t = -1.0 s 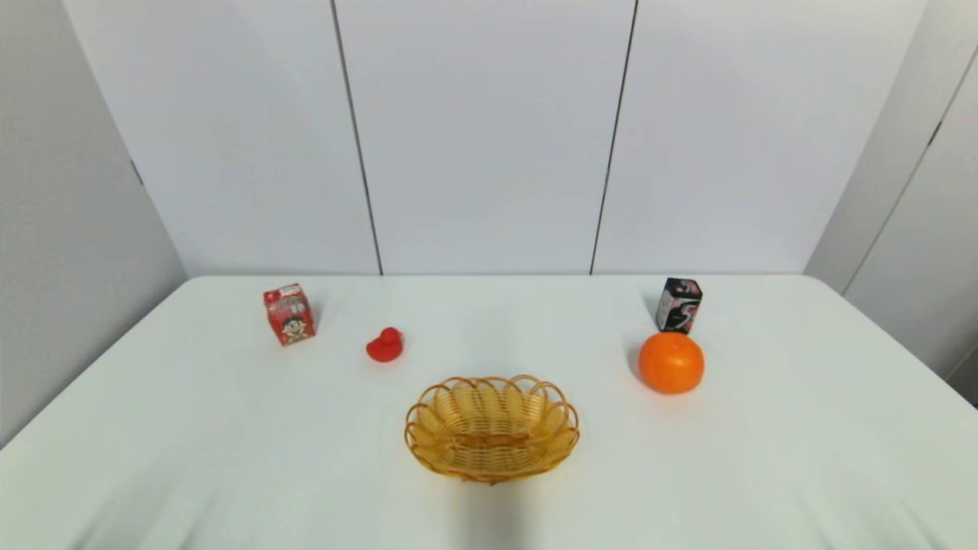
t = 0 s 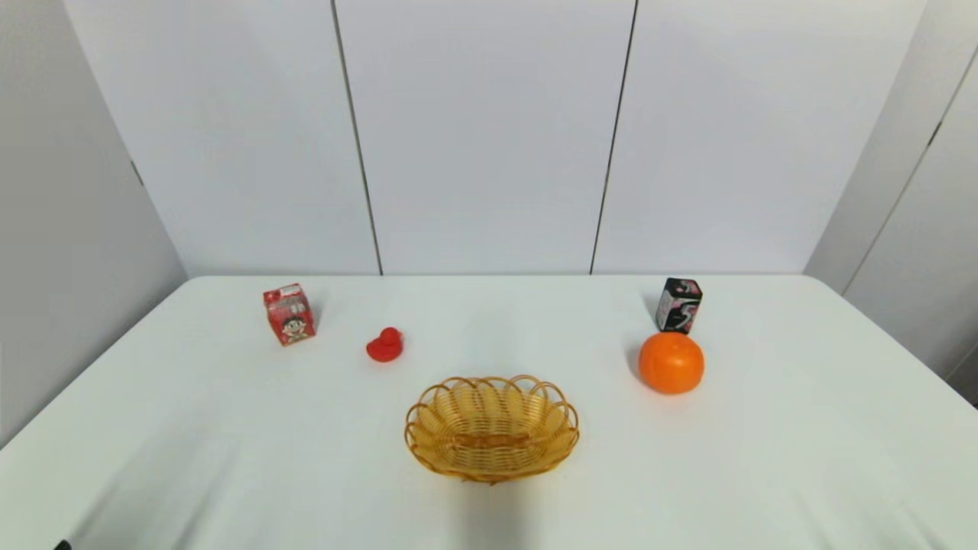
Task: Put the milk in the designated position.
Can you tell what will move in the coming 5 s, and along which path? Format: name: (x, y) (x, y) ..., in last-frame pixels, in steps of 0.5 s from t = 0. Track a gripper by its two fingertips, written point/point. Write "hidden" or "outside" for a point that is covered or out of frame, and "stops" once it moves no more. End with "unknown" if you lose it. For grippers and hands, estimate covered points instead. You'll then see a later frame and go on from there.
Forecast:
red milk carton: (289, 313) (289, 313) (289, 313) (289, 313) (289, 313) (284, 309) (275, 302) (267, 294) (273, 327) (295, 372) (350, 383)
robot's left gripper: outside/(69, 546) (39, 345)/(147, 376) (222, 287)/(272, 326) (232, 292)/(266, 326) (262, 297)/(290, 329) (280, 296)/(296, 316) (295, 305)/(299, 311) (277, 293)/(282, 298) (281, 315)/(291, 319) (291, 361)/(304, 364) (351, 377)/(363, 379)

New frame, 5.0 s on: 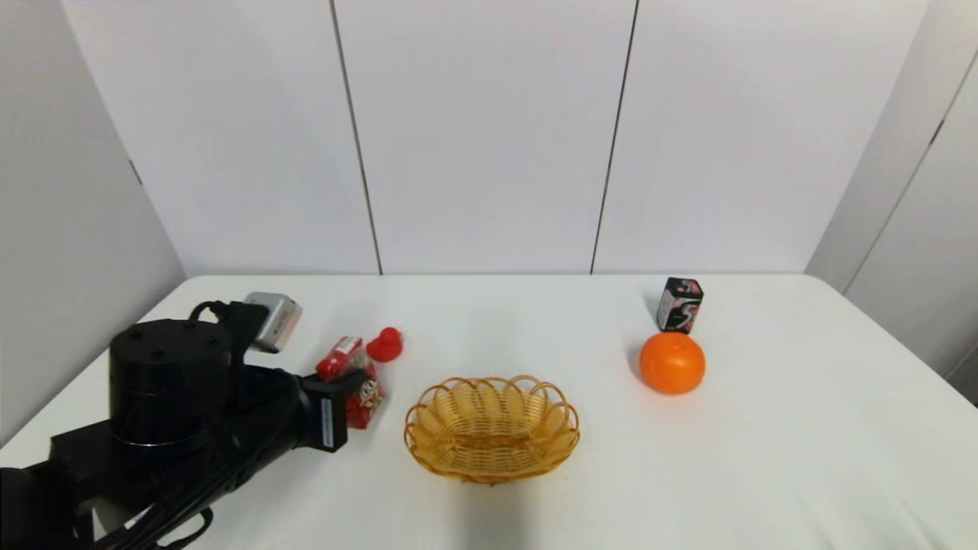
red milk carton: (350, 383) (372, 407) stops
robot's left gripper: (351, 377)/(363, 379) (367, 399)/(385, 403) (340, 401)/(392, 413) (285, 402)/(355, 417) (185, 421)/(266, 453) (105, 466)/(185, 520) outside outside outside outside outside

